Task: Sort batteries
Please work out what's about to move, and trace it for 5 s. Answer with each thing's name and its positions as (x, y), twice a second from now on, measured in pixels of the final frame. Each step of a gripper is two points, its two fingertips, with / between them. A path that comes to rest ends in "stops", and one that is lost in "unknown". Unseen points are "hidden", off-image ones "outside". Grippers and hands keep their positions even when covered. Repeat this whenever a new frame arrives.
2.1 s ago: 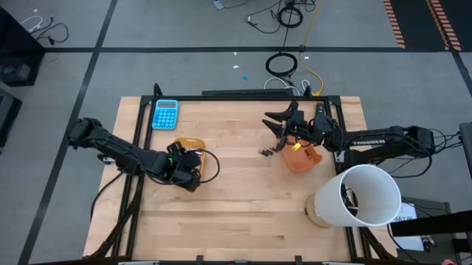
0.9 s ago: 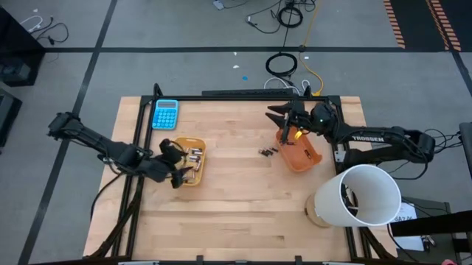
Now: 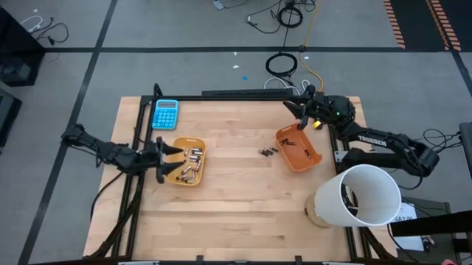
robot's left gripper: (183, 151)/(184, 163) (181, 145)/(182, 158) (182, 144)/(182, 157) (183, 142)/(185, 156) (183, 141)/(185, 154) (183, 141)/(185, 154) (183, 141)/(185, 154) (181, 137)/(184, 149) stops
robot's right gripper: (283, 101)/(284, 96) (292, 97)/(293, 91) (295, 109)/(296, 103) (296, 113)/(297, 108) (289, 121)/(290, 118) (276, 115)/(277, 112) (262, 126)/(261, 121) (259, 120)/(260, 115) (249, 137)/(250, 132) (238, 142)/(239, 137) (236, 143)/(237, 138)

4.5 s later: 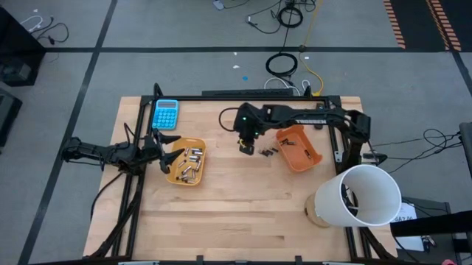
robot's right gripper: (237, 142)/(238, 136) (236, 143)/(237, 138) (242, 149)/(242, 144) (258, 159)/(252, 149) (266, 160)/(258, 150) (266, 154)/(257, 146) (269, 155)/(259, 149) (267, 161)/(257, 155) (263, 162)/(260, 160) (258, 160)/(257, 159) (254, 149)/(254, 149)

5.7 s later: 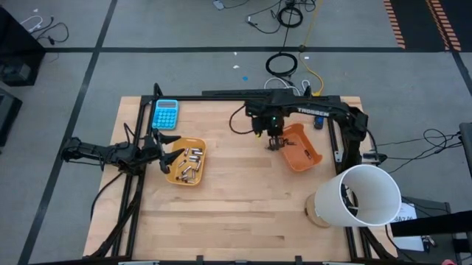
robot's right gripper: (273, 134)/(273, 133) (281, 136)/(281, 135) (281, 135)/(281, 134) (281, 136)/(281, 134) (280, 136)/(280, 135) (284, 139)/(284, 138) (289, 143)/(291, 137) (266, 139)/(267, 132) (263, 146)/(263, 139) (268, 150)/(268, 144) (268, 148)/(268, 147)

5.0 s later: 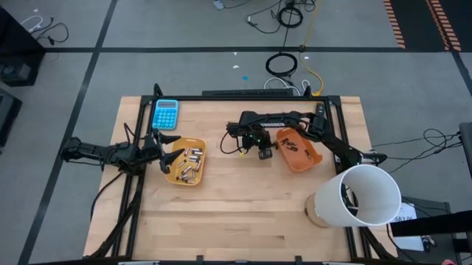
black battery: (293, 149) (293, 149) (291, 151) (289, 155) (288, 158) (288, 158) (288, 158) (288, 158) (291, 157) (295, 154) (296, 153)
black battery: hidden hidden hidden (296, 143) (296, 140) (296, 139) (296, 139) (296, 139) (299, 138) (304, 137) (304, 137)
robot's right gripper: (268, 148)/(268, 147) (264, 136)/(264, 135) (296, 142)/(297, 139) (294, 142)/(296, 137) (260, 138)/(260, 129) (271, 151)/(268, 140) (275, 150)/(272, 139) (277, 152)/(273, 140) (280, 147)/(275, 137) (281, 151)/(277, 140) (278, 152)/(274, 142)

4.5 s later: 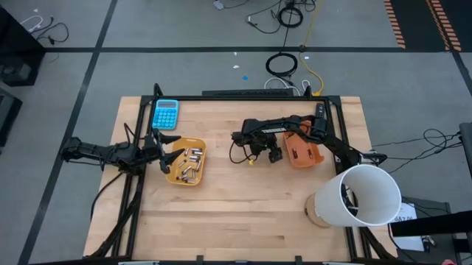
robot's right gripper: (281, 151)/(277, 140) (278, 152)/(274, 142) (276, 152)/(273, 144) (276, 152)/(273, 146) (277, 153)/(274, 147) (269, 146)/(267, 140) (267, 136)/(267, 129) (298, 141)/(299, 134) (306, 151)/(308, 143) (303, 151)/(306, 140) (273, 130)/(279, 119)

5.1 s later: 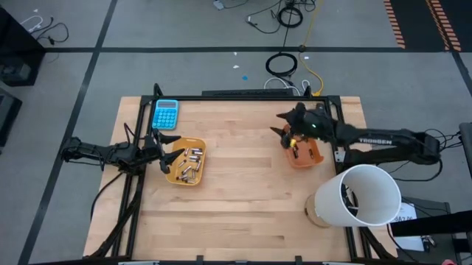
robot's right gripper: (270, 127)/(276, 116) (274, 133)/(278, 122) (275, 130)/(280, 119) (275, 132)/(280, 121) (278, 134)/(283, 123) (287, 139)/(292, 128) (293, 143)/(298, 132) (297, 141)/(302, 130) stops

